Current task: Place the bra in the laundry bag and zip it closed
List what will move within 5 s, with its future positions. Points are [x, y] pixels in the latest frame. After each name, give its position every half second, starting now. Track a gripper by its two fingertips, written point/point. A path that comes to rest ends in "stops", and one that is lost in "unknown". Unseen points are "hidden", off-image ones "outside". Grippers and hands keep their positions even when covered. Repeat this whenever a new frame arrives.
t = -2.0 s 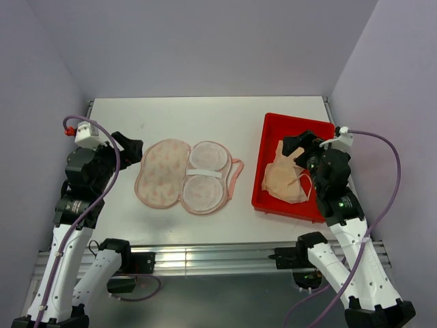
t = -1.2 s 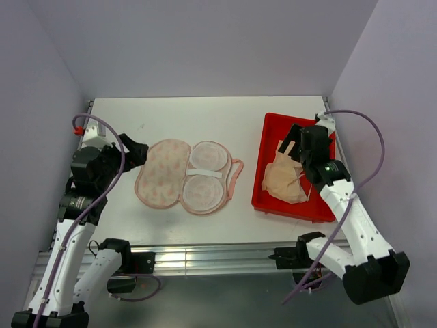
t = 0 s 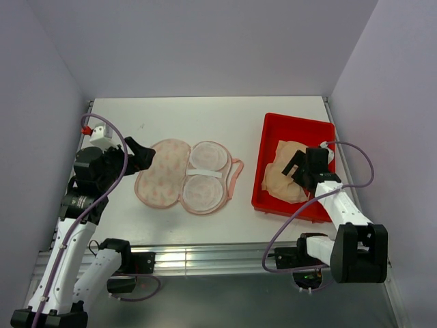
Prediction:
beige bra: [286, 174] [286, 173] [285, 172] [285, 172] [285, 170] [284, 166] [284, 145] [272, 118] [223, 109] [200, 157] [202, 169]
robot's right gripper: [286, 172]/[304, 184] [280, 177]/[297, 190] [279, 178]/[293, 190] [281, 180]/[295, 191] [284, 185]/[287, 187] [287, 176]/[287, 176] [293, 154]/[293, 154] [289, 111]/[289, 111] [226, 108]/[226, 108] [205, 157]/[205, 157] [206, 176]/[206, 176]

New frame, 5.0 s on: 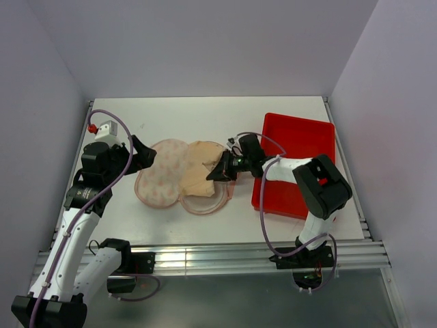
robot's left gripper: [134, 157]/[155, 151] [134, 158]/[155, 151] [134, 158]/[155, 152] [135, 158]/[156, 152] [122, 173]/[138, 158] [127, 182]/[139, 169] [131, 163]/[143, 156] [133, 169]/[140, 167] [135, 169]/[143, 167] stops
robot's right gripper: [207, 178]/[207, 178] [215, 184]/[215, 184] [214, 189]/[214, 189] [214, 184]/[221, 188] [224, 164]/[232, 166] [228, 162]/[234, 165] [228, 163]/[234, 166] [231, 168]/[237, 171] stops

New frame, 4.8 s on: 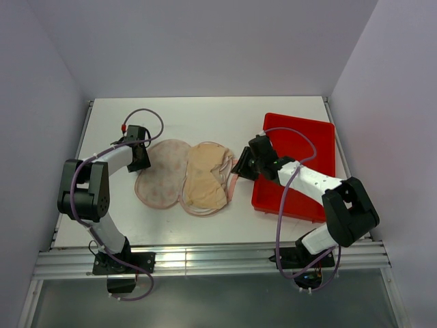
beige bra: [206, 176] [206, 176] [206, 176] [204, 176] [200, 175] [195, 175] [193, 175] hidden hidden hidden hidden
pink patterned laundry bag: [185, 176] [185, 176] [185, 176] [183, 177] [178, 175] [177, 170] [185, 172] [192, 175] stops
robot's left gripper: [136, 170]/[144, 168] [136, 169]/[145, 167] [138, 169]/[146, 166] [142, 168]/[142, 168] [135, 164]/[135, 164] [139, 149]/[139, 149] [173, 147]/[173, 147] [207, 162]/[207, 162] [212, 169]/[215, 169] [217, 173]/[226, 171] [178, 154]/[191, 150]
robot's right gripper: [233, 171]/[239, 174] [233, 171]/[239, 174] [233, 171]/[239, 174] [233, 171]/[239, 174] [231, 171]/[237, 174] [219, 170]/[224, 172] [215, 174]/[220, 175] [211, 174]/[216, 175] [214, 172]/[218, 174] [229, 175]/[233, 177] [220, 165]/[224, 167]

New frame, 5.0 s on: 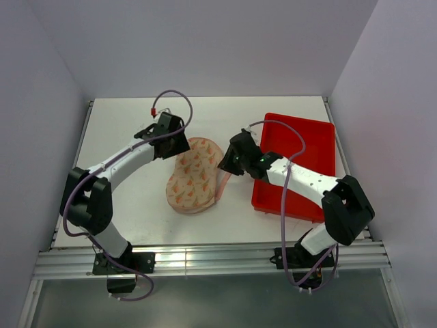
pink patterned laundry bag: [195, 176] [195, 176] [195, 176] [195, 175] [197, 173] [202, 166] [203, 166] [204, 166] [203, 174] [205, 198] [193, 191]
robot's left gripper: [174, 154]/[187, 149] [161, 158]/[174, 154] [166, 161]/[180, 156] [165, 159]/[182, 152] [172, 158]/[188, 152] [172, 154]/[186, 148] [170, 146]/[183, 140] [178, 139]/[184, 136] [175, 148]/[175, 148] [176, 182]/[176, 182] [150, 181]/[150, 181]
robot's right gripper: [219, 166]/[223, 168] [207, 172]/[211, 173] [215, 173]/[219, 174] [215, 176]/[219, 177] [214, 172]/[218, 173] [216, 157]/[221, 157] [217, 158]/[222, 157] [216, 156]/[221, 154] [217, 150]/[227, 148] [216, 156]/[228, 156] [205, 181]/[216, 183]

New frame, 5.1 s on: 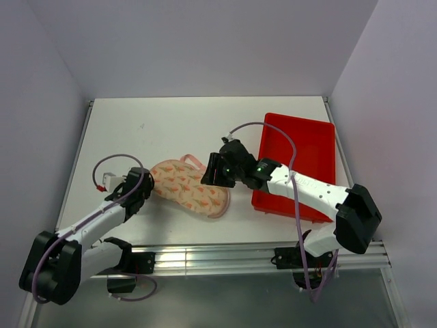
pink patterned laundry bag: [190, 188] [187, 197] [188, 197] [188, 196] [186, 184] [186, 173] [188, 170] [188, 168] [192, 163] [196, 167] [202, 172]
robot's left gripper: [149, 181]/[149, 181] [149, 196]/[149, 196] [151, 194]/[151, 194] [150, 196]/[150, 195] [143, 194]/[150, 178] [140, 192]/[151, 177] [141, 188]/[155, 174] [146, 186]/[159, 175] [158, 174]/[158, 174] [165, 180]/[165, 180] [170, 184]/[170, 184]
robot's right gripper: [202, 181]/[213, 183] [189, 206]/[200, 210] [181, 214]/[192, 220] [185, 210]/[197, 217] [192, 194]/[205, 197] [193, 177]/[207, 175] [196, 175]/[211, 174] [187, 209]/[201, 210] [181, 201]/[193, 205] [182, 196]/[194, 201] [184, 193]/[195, 199]

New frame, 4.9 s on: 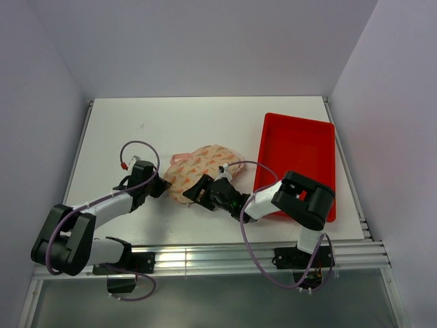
pink patterned laundry bag: [201, 172] [201, 172] [196, 170] [191, 164] [190, 162] stops
robot's left gripper: [170, 184]/[170, 184] [171, 185]/[171, 185] [168, 185]/[168, 185] [153, 183]/[165, 172] [172, 188]/[181, 184] [184, 201]/[194, 199] [189, 195]/[199, 192] [191, 193]/[199, 191] [192, 192]/[197, 190] stops
robot's right gripper: [184, 193]/[194, 199] [188, 194]/[194, 197] [189, 192]/[191, 193] [188, 184]/[190, 185] [188, 182]/[189, 182] stops

